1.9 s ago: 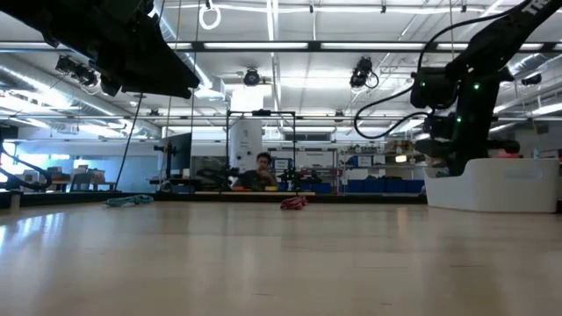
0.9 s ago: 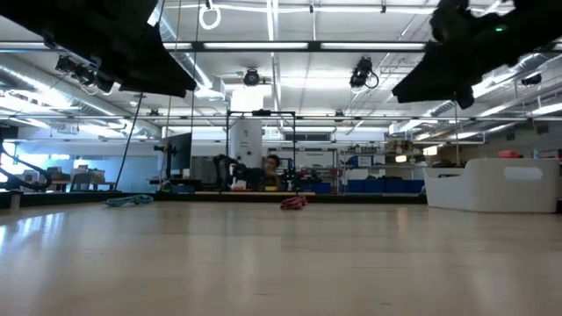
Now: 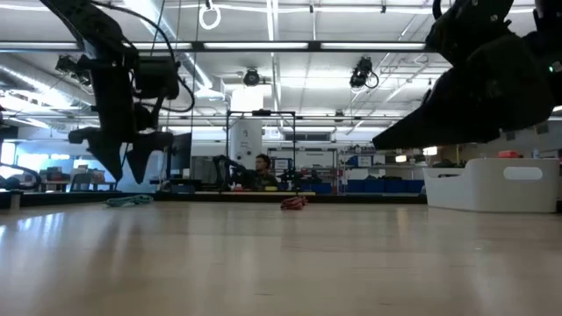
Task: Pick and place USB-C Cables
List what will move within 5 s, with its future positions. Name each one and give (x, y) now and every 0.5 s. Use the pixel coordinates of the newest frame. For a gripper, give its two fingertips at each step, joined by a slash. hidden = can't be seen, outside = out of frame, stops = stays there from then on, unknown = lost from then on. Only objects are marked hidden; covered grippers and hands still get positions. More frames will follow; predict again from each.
teal coiled cable: (129, 201) (129, 201) (176, 167) (223, 133) (270, 98) (323, 75) (375, 66) (426, 60) (416, 75) (406, 89) (450, 131)
robot's left gripper: (122, 177)/(140, 179) (116, 187)/(139, 189) (127, 204)/(133, 205) (185, 188)/(186, 187) (274, 103)/(275, 101) (323, 82)/(324, 80) (347, 85)/(350, 81) (253, 206)/(265, 208) (262, 183)/(276, 186) (295, 150)/(308, 150) (296, 149)/(309, 149)
robot's right gripper: (374, 143)/(374, 144) (388, 142)/(387, 143) (424, 129)/(422, 128) (444, 186)/(443, 185) (361, 109)/(361, 115) (340, 51)/(336, 75) (335, 53)/(334, 59) (412, 55)/(414, 55) (446, 54)/(449, 55) (407, 68)/(408, 71) (436, 127)/(439, 127)

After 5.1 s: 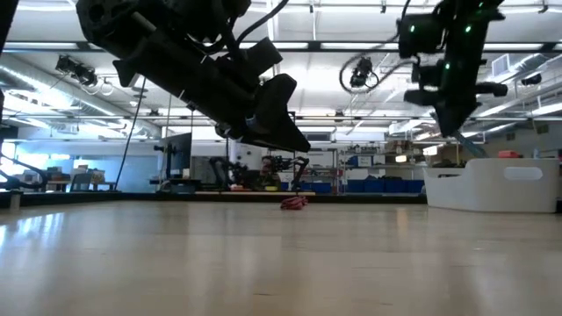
teal coiled cable: (462, 140) (498, 170) hidden hidden hidden hidden hidden hidden hidden hidden hidden
red coiled cable: (294, 203) (294, 203) (294, 203) (294, 203) (294, 203) (294, 203) (296, 196) (299, 180) (303, 164) (314, 126) (325, 87)
robot's left gripper: (296, 149)/(309, 149) (296, 149)/(309, 149) (296, 149)/(309, 149) (297, 150)/(310, 149) (293, 144)/(306, 144) (285, 147)/(299, 145) (281, 197)/(306, 194) (287, 213)/(302, 214) (299, 170)/(300, 170) (316, 153)/(317, 153) (318, 100)/(318, 99)
robot's right gripper: (445, 136)/(448, 135) (477, 175)/(480, 173) (480, 189)/(489, 185) (438, 141)/(452, 138) (382, 108)/(387, 116) (413, 111)/(412, 121) (421, 126)/(421, 135) (435, 134)/(434, 142) (445, 143)/(443, 149) (436, 163)/(440, 171) (399, 113)/(407, 130)

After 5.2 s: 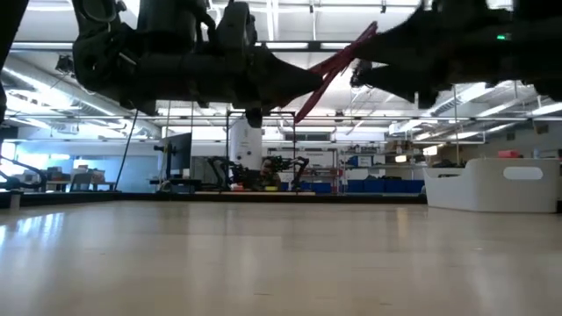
red coiled cable: (329, 72) (349, 71) (369, 71) (388, 70) (456, 129) (497, 164) hidden hidden hidden hidden hidden
robot's left gripper: (323, 85)/(323, 84) (326, 84)/(326, 81) (320, 112)/(325, 97) (319, 115)/(325, 99) (318, 125)/(323, 110) (317, 125)/(323, 110) (317, 127)/(322, 113) (317, 126)/(322, 112) (317, 126)/(322, 111) (317, 125)/(322, 112) (316, 129)/(321, 116)
robot's right gripper: (353, 56)/(358, 79) (337, 41)/(340, 48) (395, 13)/(396, 14) (381, 45)/(381, 47) (437, 126)/(439, 126) (481, 171)/(483, 170) (481, 170)/(491, 165) (456, 133)/(465, 130) outside outside outside

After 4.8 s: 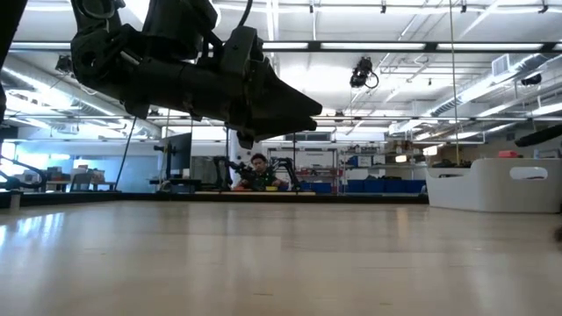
black coiled cable: (559, 234) (512, 158) (456, 129) (457, 164) hidden hidden hidden hidden hidden hidden hidden
robot's left gripper: (317, 127)/(322, 113) (316, 129)/(321, 116) (317, 128)/(322, 115) (316, 129)/(322, 115) (315, 100)/(320, 83) (246, 30)/(249, 16) (185, 1)/outside (167, 19)/(164, 3) (146, 32)/(140, 19) (142, 52)/(137, 47) (150, 85)/(150, 85)
robot's right gripper: outside (534, 147)/(534, 147) (442, 124)/(443, 124) (460, 173)/(460, 173) (453, 159)/(462, 158) (446, 91)/(448, 98) (479, 18)/(472, 24) (467, 25)/(466, 25) (437, 63)/(437, 63) (435, 71)/(435, 71) (435, 70)/(435, 71)

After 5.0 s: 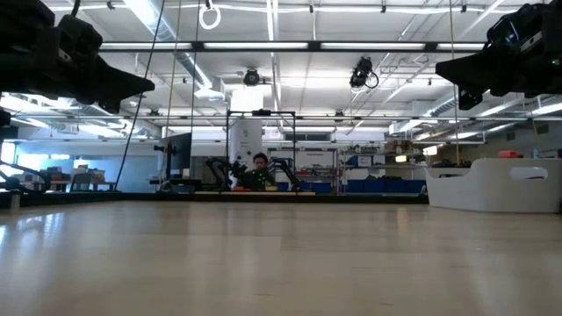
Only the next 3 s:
robot's left gripper: (150, 85)/(150, 85) (152, 85)/(150, 83) (140, 73)/(136, 71) (120, 60)/(114, 58) (120, 56)/(115, 54) (104, 48)/(95, 45) (104, 48)/(95, 44)

